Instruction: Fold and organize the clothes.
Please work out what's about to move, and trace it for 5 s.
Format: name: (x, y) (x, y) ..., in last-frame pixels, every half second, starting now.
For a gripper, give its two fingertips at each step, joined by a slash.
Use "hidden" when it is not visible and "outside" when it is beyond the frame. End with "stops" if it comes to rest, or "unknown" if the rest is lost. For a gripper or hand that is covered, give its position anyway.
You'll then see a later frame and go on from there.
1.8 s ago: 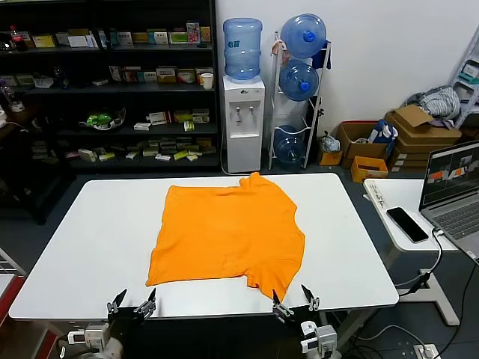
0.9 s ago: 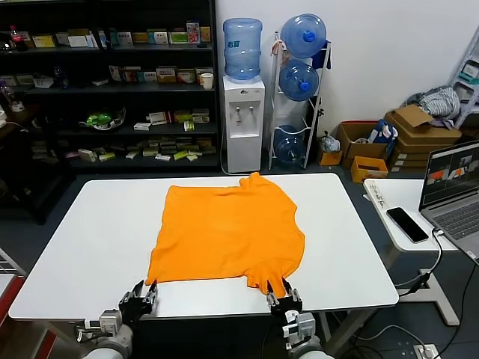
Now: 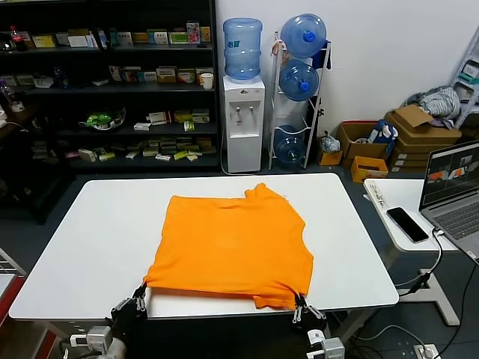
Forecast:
orange T-shirt: (233, 247) (239, 244) (237, 240) (235, 236) (235, 236) (234, 237) (234, 238) (235, 246) (238, 257) stops
robot's left gripper: (144, 279)/(146, 279) (151, 273)/(153, 273) (159, 246)/(161, 246) (150, 240)/(163, 241) (140, 260)/(167, 261) (144, 260)/(165, 260) (155, 267)/(160, 267) (151, 270)/(153, 270) (148, 290)/(157, 290) (144, 240)/(167, 241) (152, 216)/(175, 215)
robot's right gripper: (298, 290)/(296, 290) (309, 274)/(307, 274) (294, 241)/(292, 241) (298, 232)/(284, 233) (325, 256)/(299, 259) (321, 259)/(300, 261) (314, 259)/(309, 260) (322, 269)/(320, 269) (335, 285)/(326, 287) (328, 230)/(305, 231) (293, 200)/(270, 201)

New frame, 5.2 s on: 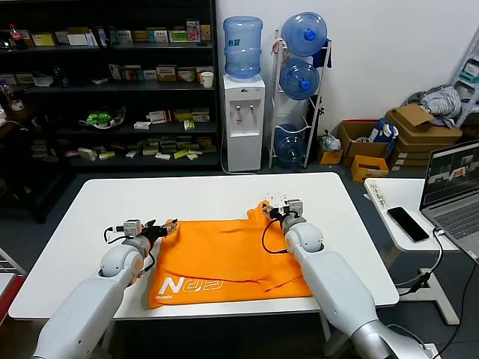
orange T-shirt: (239, 259) (239, 259) (238, 257) (237, 260) (237, 267) (236, 273) (235, 273) (235, 273) (235, 272) (228, 271) (193, 268)
robot's left gripper: (155, 217)/(178, 216) (162, 220)/(182, 220) (169, 220)/(176, 220) (166, 217)/(168, 217) (165, 229)/(167, 229) (165, 248)/(169, 249) (156, 264)/(177, 267) (143, 267)/(170, 268) (153, 271)/(168, 272) (158, 268)/(160, 268) (120, 253)/(122, 253)
robot's right gripper: (287, 202)/(265, 203) (281, 209)/(265, 210) (273, 212)/(269, 212) (278, 204)/(276, 204) (292, 223)/(290, 223) (306, 251)/(300, 253) (326, 254)/(302, 258) (333, 257)/(304, 260) (335, 257)/(306, 259) (335, 257)/(306, 260) (329, 255)/(301, 257)

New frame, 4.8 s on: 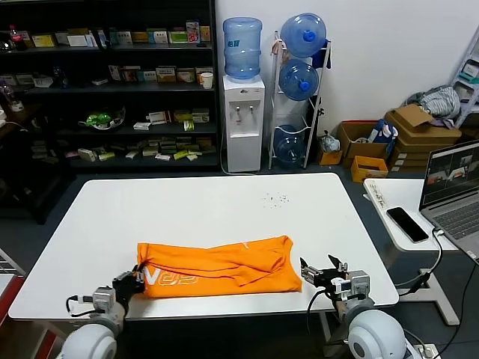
orange T-shirt: (221, 269) (152, 267) (180, 266) (188, 266) (187, 267) (187, 267) (187, 267) (187, 267) (179, 263) (160, 256) (140, 248)
robot's left gripper: (147, 259)/(148, 259) (81, 246)/(83, 246) (145, 246)/(147, 246) (197, 245)/(200, 245) (179, 248)/(195, 247) (126, 253)/(152, 253) (133, 263)/(158, 263) (145, 263)/(158, 263) (152, 254)/(154, 254) (113, 235)/(115, 235) (66, 230)/(68, 231)
robot's right gripper: (332, 256)/(303, 259) (324, 253)/(296, 256) (328, 259)/(300, 260) (330, 261)/(302, 261) (323, 258)/(296, 258) (320, 254)/(293, 254) (323, 254)/(296, 253) (324, 255)/(297, 254) (323, 254)/(296, 253) (318, 251)/(291, 250) (318, 248)/(290, 248)

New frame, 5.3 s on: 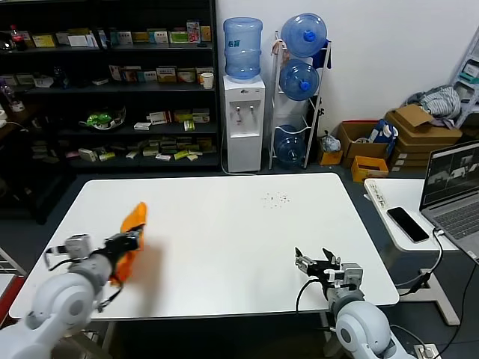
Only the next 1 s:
orange T-shirt: (129, 244) (159, 251) (189, 258)
robot's left gripper: (129, 223)/(131, 222) (209, 234)/(217, 233) (173, 229)/(196, 227)
robot's right gripper: (324, 249)/(297, 248) (334, 242)/(305, 240) (336, 234)/(308, 235)

